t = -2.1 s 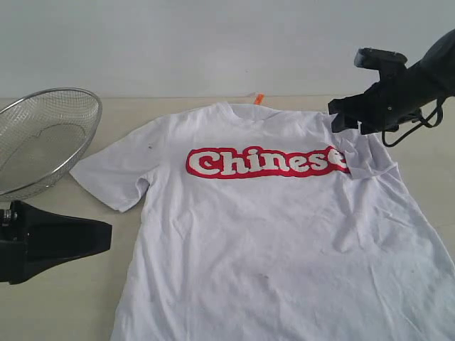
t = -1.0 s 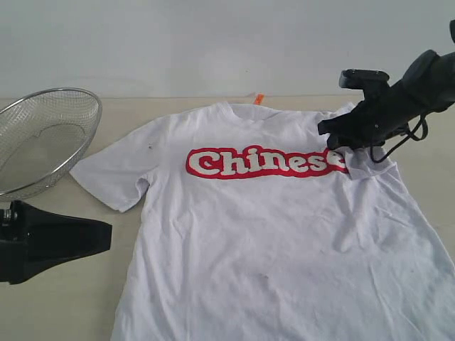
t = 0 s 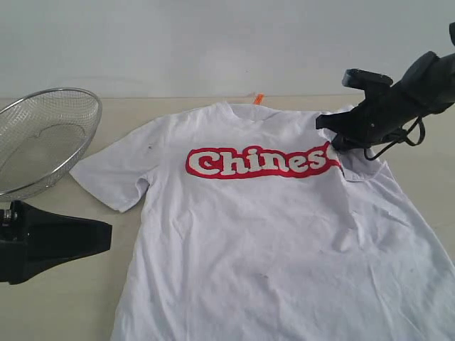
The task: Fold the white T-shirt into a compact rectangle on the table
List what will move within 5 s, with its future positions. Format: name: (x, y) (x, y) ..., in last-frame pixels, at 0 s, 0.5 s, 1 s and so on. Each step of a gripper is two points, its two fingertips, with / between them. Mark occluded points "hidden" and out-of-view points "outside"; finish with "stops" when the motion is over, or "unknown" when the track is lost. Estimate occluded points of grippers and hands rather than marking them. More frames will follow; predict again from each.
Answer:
robot's right gripper: (332, 148)/(333, 148) (328, 142)/(328, 142) (329, 126)/(329, 126) (324, 111)/(324, 111) (317, 107)/(317, 108) (313, 105)/(313, 105) (327, 94)/(327, 94) (324, 104)/(324, 104) (309, 111)/(329, 128) (294, 119)/(309, 132) (312, 105)/(313, 105)

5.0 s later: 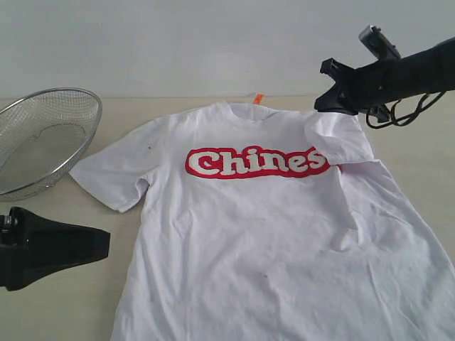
robot's right gripper: (315, 105)/(315, 105) (332, 118)/(333, 118) (315, 137)/(315, 137) (338, 112)/(338, 112) (359, 156)/(360, 156) (362, 176)/(362, 176) (380, 166)/(380, 166) (363, 118)/(363, 118) (322, 117)/(322, 117) (312, 130)/(312, 130) (310, 121)/(310, 121)

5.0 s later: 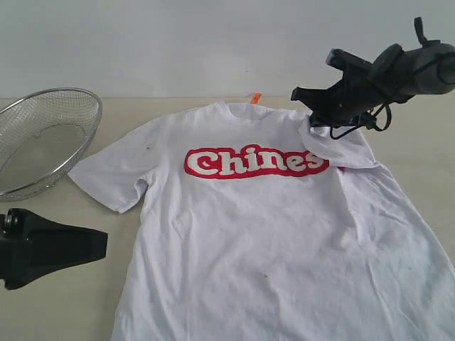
robot's right gripper: (310, 121)/(310, 121) (293, 120)/(293, 120) (290, 121)/(291, 121) (310, 139)/(311, 139) (308, 144)/(309, 144) (336, 136)/(336, 136) (344, 166)/(344, 166) (345, 165)/(345, 165) (340, 146)/(340, 146) (321, 169)/(322, 169) (322, 149)/(322, 149)

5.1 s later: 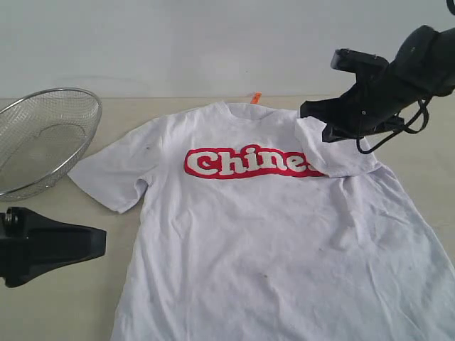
robot's left gripper: (105, 242)/(107, 242) (106, 242)/(107, 243) (106, 242)/(107, 243) (106, 242)/(107, 243) (106, 242)/(107, 243) (106, 242)/(107, 243) (106, 242)/(107, 243) (98, 225)/(100, 225) (90, 260)/(92, 259) (102, 298)/(103, 297) (90, 325)/(91, 324)
robot's right gripper: (323, 140)/(323, 140) (320, 159)/(320, 159) (314, 133)/(314, 133) (302, 138)/(302, 138) (302, 141)/(303, 141) (299, 109)/(299, 109) (293, 124)/(293, 124) (311, 70)/(311, 70) (336, 157)/(337, 157) (340, 216)/(340, 216) (340, 216)/(341, 216)

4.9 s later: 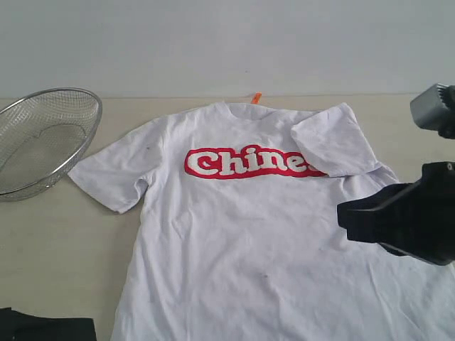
robot's left gripper: (96, 330)/(98, 329) (59, 280)/(79, 254) (91, 241)/(117, 214) (109, 221)/(134, 198) (117, 218)/(141, 195) (115, 216)/(137, 196) (116, 213)/(138, 194) (127, 207)/(132, 202) (128, 202)/(130, 201) (144, 174)/(146, 172) (154, 154)/(156, 152)
robot's right gripper: (340, 216)/(341, 216) (348, 231)/(348, 231) (351, 222)/(351, 222) stops

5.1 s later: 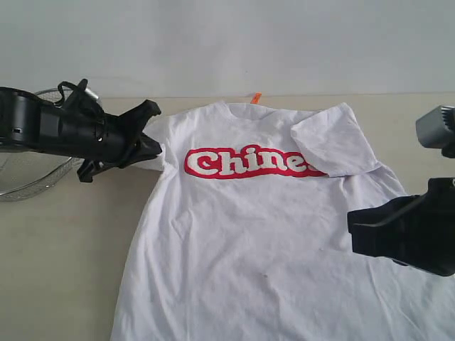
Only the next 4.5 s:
robot's left gripper: (155, 151)/(157, 150) (169, 153)/(171, 152) (174, 172)/(176, 171) (204, 184)/(207, 184) (194, 167)/(197, 166) (160, 152)/(193, 139) (155, 179)/(187, 163) (161, 179)/(192, 162) (165, 170)/(195, 151) (163, 161)/(182, 149)

